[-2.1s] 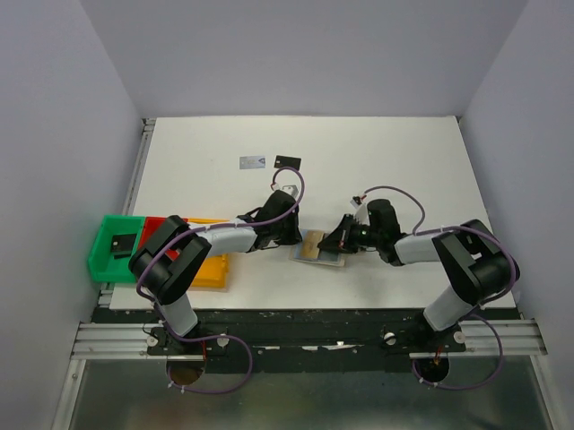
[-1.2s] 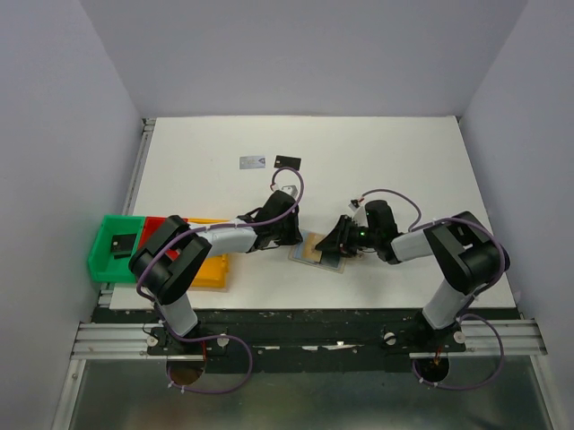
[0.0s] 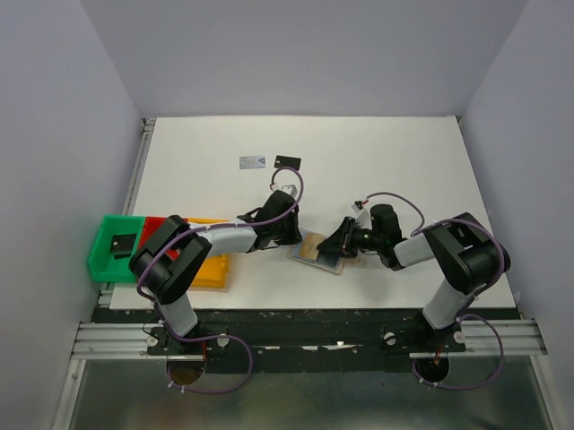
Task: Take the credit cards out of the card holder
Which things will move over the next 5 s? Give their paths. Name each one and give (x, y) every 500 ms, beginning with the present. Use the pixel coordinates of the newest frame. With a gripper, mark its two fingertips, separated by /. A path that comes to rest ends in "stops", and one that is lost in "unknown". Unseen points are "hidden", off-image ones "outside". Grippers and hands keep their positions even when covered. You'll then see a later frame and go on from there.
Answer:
gold credit card: (311, 247) (310, 247) (311, 247) (316, 246) (327, 247) (338, 239) (333, 245) (328, 254) (328, 264) (328, 262) (316, 230)
robot's left gripper: (302, 239)/(302, 239) (302, 239)/(302, 239) (302, 239)/(302, 239) (302, 239)/(302, 239) (302, 239)/(302, 239) (294, 234)/(310, 234) (290, 204)/(305, 209) (309, 218)/(306, 229) (321, 240)/(318, 245) (323, 251)/(323, 251) (306, 224)/(306, 224)
robot's right gripper: (318, 246)/(320, 248) (316, 248)/(319, 251) (317, 248)/(317, 248) (320, 245)/(320, 245) (330, 248)/(330, 248) (344, 242)/(344, 242) (343, 231)/(343, 231) (337, 256)/(337, 256) (337, 262)/(337, 262) (336, 262)/(336, 262) (338, 238)/(346, 228)

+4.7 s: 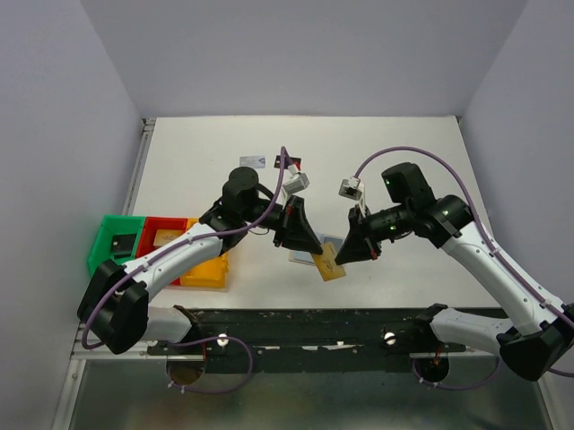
gold credit card: (328, 262) (310, 215) (304, 203) (302, 200) (320, 169) (327, 155) (324, 161) (321, 166) stops
robot's left gripper: (323, 251)/(323, 251) (295, 204)/(295, 204) (289, 194)/(289, 194) (288, 195)/(288, 195) (275, 189)/(280, 193) (245, 199)/(262, 198) (248, 210)/(264, 207) (250, 213)/(266, 210) (250, 214)/(267, 211) (237, 220)/(258, 213) (241, 220)/(262, 211)
robot's right gripper: (336, 261)/(336, 261) (332, 227)/(341, 218) (318, 210)/(322, 205) (313, 208)/(314, 207) (328, 186)/(328, 186) (333, 154)/(333, 154) (331, 164)/(331, 164) (327, 166)/(327, 166) (331, 166)/(334, 168) (354, 160)/(362, 162) (351, 221)/(377, 226)

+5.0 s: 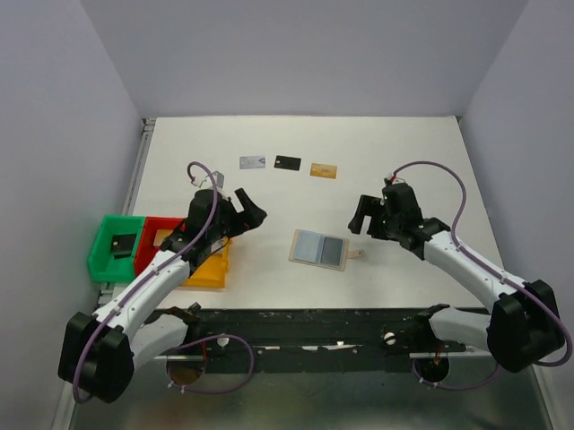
black credit card: (332, 251) (332, 251) (332, 251) (329, 249) (326, 250) (324, 250) (323, 249) (321, 248) (320, 248) stops
robot's left gripper: (244, 221)/(265, 213) (273, 228)/(295, 226) (289, 234)/(308, 237) (308, 238)/(325, 245) (315, 242)/(332, 249) (319, 244)/(335, 252) (319, 245)/(335, 253) (313, 243)/(331, 250) (310, 239)/(329, 247) (307, 240)/(326, 248) (304, 236)/(324, 243)
robot's right gripper: (352, 224)/(377, 230) (349, 246)/(362, 250) (352, 253)/(352, 253) (348, 246)/(348, 246) (345, 248)/(345, 248) (343, 246)/(343, 246) (343, 245)/(343, 245) (343, 245)/(343, 245) (343, 246)/(343, 246) stops

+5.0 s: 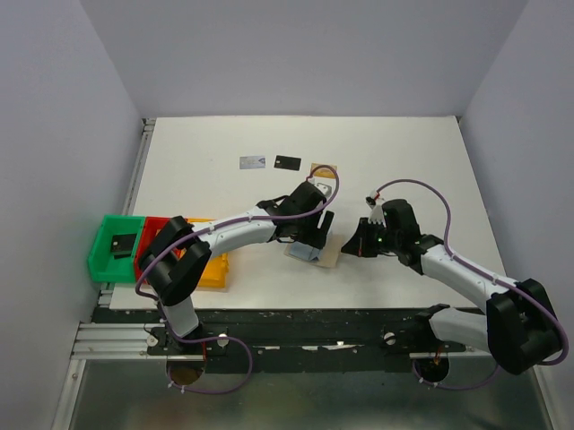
robot's left gripper: (304, 236)/(324, 243) (302, 236)/(322, 243) (300, 239)/(321, 247) (296, 234)/(320, 243) (293, 231)/(317, 239) (264, 225)/(289, 228) (287, 219)/(302, 220) (294, 230)/(298, 230) (297, 231)/(301, 230) (299, 233)/(302, 233) (299, 239)/(299, 239)
robot's right gripper: (343, 249)/(343, 249) (343, 250)/(343, 250) (343, 251)/(343, 251) (343, 251)/(343, 251) (343, 251)/(343, 251) (342, 250)/(353, 251) (335, 223)/(344, 223) (316, 238)/(319, 239) (316, 244)/(320, 246) stops

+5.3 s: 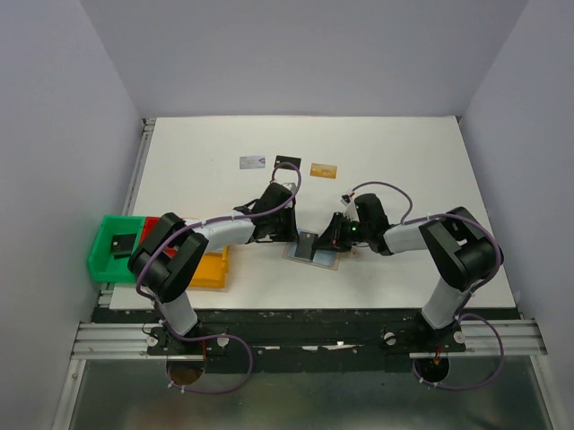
black credit card: (306, 245) (306, 245) (308, 246) (314, 246) (326, 247) (330, 251) (333, 257) (332, 258) (327, 250) (305, 208) (284, 168)
robot's left gripper: (299, 239)/(299, 239) (298, 239)/(298, 239) (298, 239)/(298, 239) (298, 239)/(298, 239) (288, 233)/(312, 232) (271, 185)/(289, 187) (315, 217)/(312, 232) (324, 241)/(322, 251) (323, 250)/(323, 250) (299, 198)/(299, 198) (279, 168)/(279, 168)
robot's right gripper: (313, 246)/(314, 247) (314, 246)/(314, 246) (317, 246)/(317, 246) (322, 246)/(322, 246) (340, 239)/(340, 239) (339, 231)/(339, 231) (340, 254)/(340, 254) (336, 256)/(336, 256) (336, 255)/(336, 255) (360, 214)/(376, 202) (353, 230)/(371, 223)

